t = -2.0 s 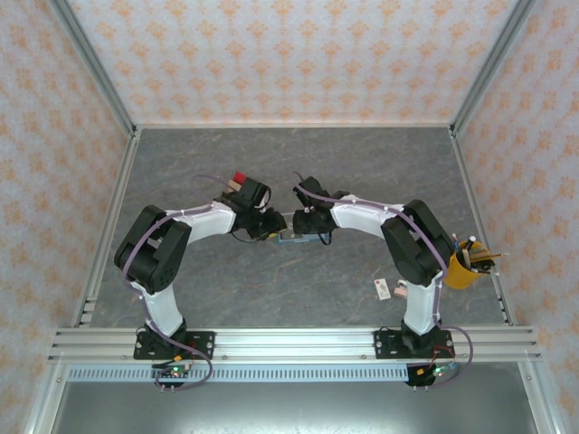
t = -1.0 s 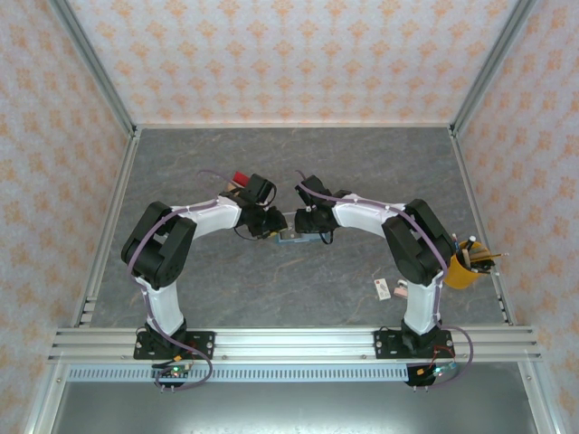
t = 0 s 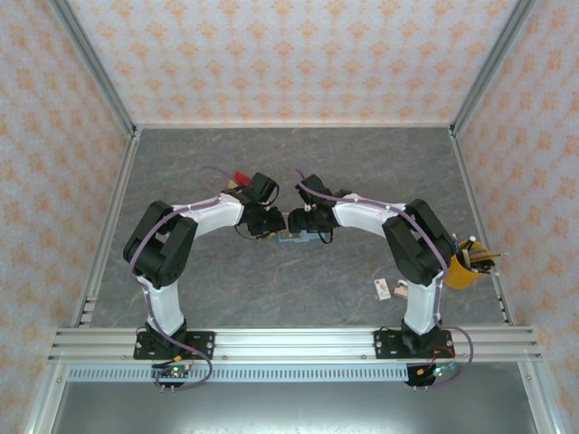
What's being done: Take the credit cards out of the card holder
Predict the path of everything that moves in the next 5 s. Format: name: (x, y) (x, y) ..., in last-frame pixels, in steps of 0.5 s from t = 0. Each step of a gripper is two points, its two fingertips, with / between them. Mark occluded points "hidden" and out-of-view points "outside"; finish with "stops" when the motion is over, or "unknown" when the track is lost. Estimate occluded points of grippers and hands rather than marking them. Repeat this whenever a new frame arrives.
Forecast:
black credit card: (290, 226) (291, 226) (291, 226) (291, 226) (293, 226) (299, 224) stops
robot's left gripper: (276, 232)/(282, 229) (276, 230)/(281, 228) (278, 230)/(283, 228) (280, 232)/(285, 229) (285, 230)/(289, 228) (291, 229)/(295, 226) (314, 220)/(320, 216) (308, 218)/(314, 214) (294, 220)/(299, 216) (299, 223)/(304, 220) (304, 219)/(309, 216)
robot's right gripper: (295, 227)/(314, 226) (297, 228)/(314, 226) (301, 227)/(314, 226) (301, 227)/(314, 226) (302, 227)/(314, 226) (307, 219)/(320, 220) (325, 212)/(340, 214) (328, 213)/(341, 214) (318, 220)/(323, 221) (324, 227)/(328, 227) (325, 229)/(329, 230)

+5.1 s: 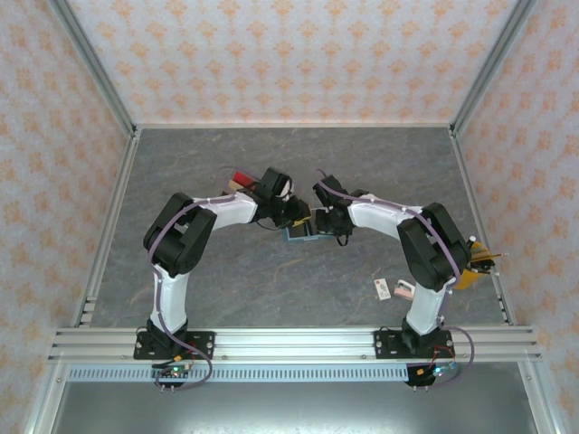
black credit card: (303, 222) (303, 222) (303, 222) (302, 222) (302, 222) (299, 218) (278, 214) (253, 209) (234, 207) stops
robot's left gripper: (305, 219)/(310, 216) (305, 221)/(310, 218) (305, 222)/(310, 219) (308, 221)/(310, 220) (306, 221)/(307, 221) (295, 219)/(296, 219) (271, 214)/(272, 214) (229, 207)/(229, 207) (227, 196)/(227, 195) (232, 198)/(233, 197) (235, 196)/(237, 193)
robot's right gripper: (324, 229)/(329, 229) (324, 229)/(328, 229) (324, 229)/(328, 230) (324, 229)/(328, 229) (323, 228)/(327, 229) (322, 228)/(327, 229) (312, 214)/(329, 216) (313, 223)/(340, 225) stops

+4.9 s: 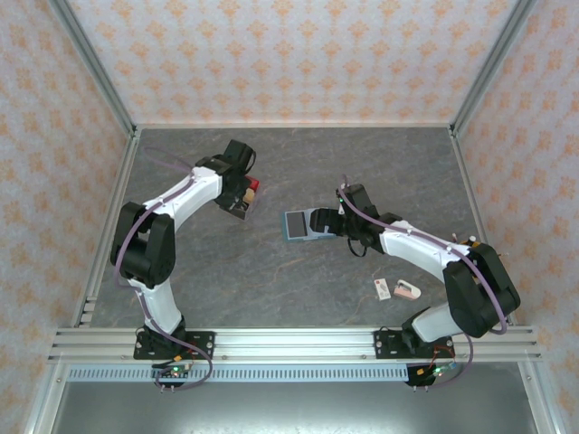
robot's left gripper: (234, 196)/(235, 196) (232, 194)/(238, 187) (209, 213)/(231, 193) (197, 224)/(225, 206) (207, 226)/(237, 212) (222, 229)/(251, 217) (252, 227)/(278, 217) (281, 220)/(290, 216) (287, 219)/(291, 218) (286, 224)/(288, 223) (286, 223)/(288, 223)
robot's right gripper: (316, 220)/(342, 222) (315, 220)/(342, 222) (306, 228)/(329, 228) (294, 227)/(316, 224) (298, 230)/(320, 227) (295, 231)/(315, 229) (300, 219)/(318, 222) (305, 223)/(312, 224) stops

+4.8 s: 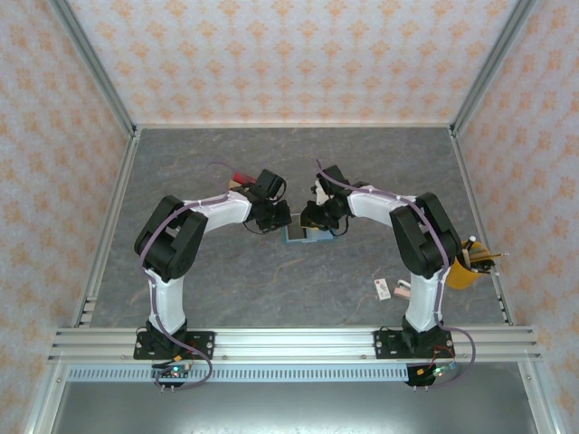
robot's right gripper: (303, 225)/(308, 226) (303, 226)/(307, 227) (305, 226)/(305, 226) (308, 224)/(308, 224) (311, 224)/(311, 224) (313, 221)/(314, 221) (309, 224)/(313, 225) (309, 227)/(310, 227) stops

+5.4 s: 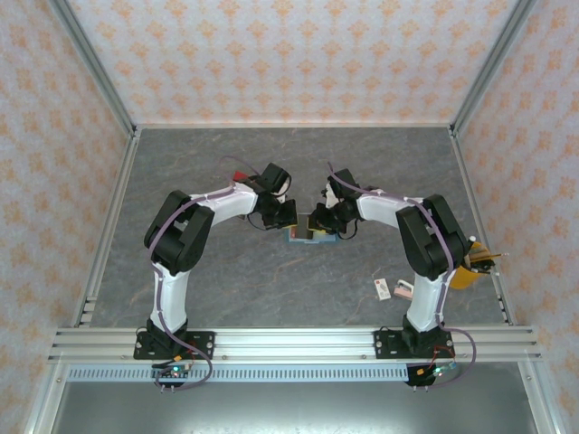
dark card with black stripe: (304, 227) (309, 226) (318, 222) (308, 209) (307, 203) (303, 203) (269, 201) (244, 200) (239, 203) (236, 206) (236, 208)
robot's left gripper: (294, 225)/(294, 225) (293, 225)/(294, 225) (288, 224)/(298, 222) (286, 209)/(301, 201) (300, 199)/(308, 193) (303, 199)/(303, 199) (267, 195)/(267, 195) (233, 195)/(233, 195) (229, 194)/(229, 194) (229, 198)/(229, 198) (232, 199)/(238, 192)
robot's right gripper: (310, 228)/(315, 230) (311, 228)/(312, 228) (324, 221)/(324, 221) (316, 209)/(317, 209) (315, 203)/(315, 203) (316, 205)/(320, 207) (330, 207)/(349, 213) (331, 213)/(355, 219) stops

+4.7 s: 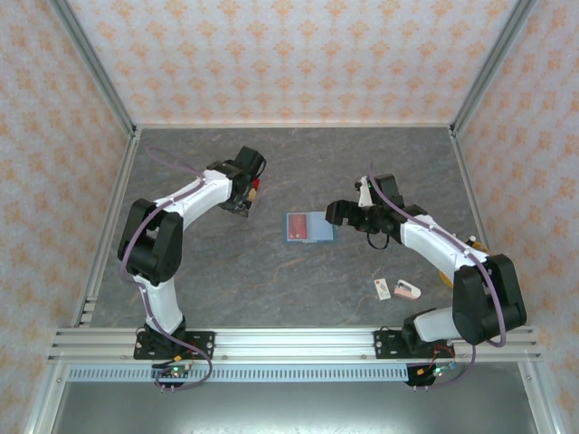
robot's left gripper: (230, 199)/(232, 196) (231, 197)/(238, 189) (202, 215)/(227, 194) (212, 226)/(238, 209) (238, 231)/(263, 216) (273, 228)/(286, 221) (286, 221)/(295, 216) (288, 223)/(295, 219) (291, 224)/(296, 221) (293, 225)/(298, 223) (301, 222)/(306, 219)
robot's right gripper: (329, 215)/(352, 220) (327, 217)/(350, 221) (306, 227)/(329, 225) (298, 227)/(318, 225) (303, 229)/(320, 228) (308, 229)/(320, 228) (310, 229)/(320, 228) (311, 228)/(319, 228) (311, 228)/(319, 228) (310, 228)/(319, 228) (318, 222)/(332, 223)

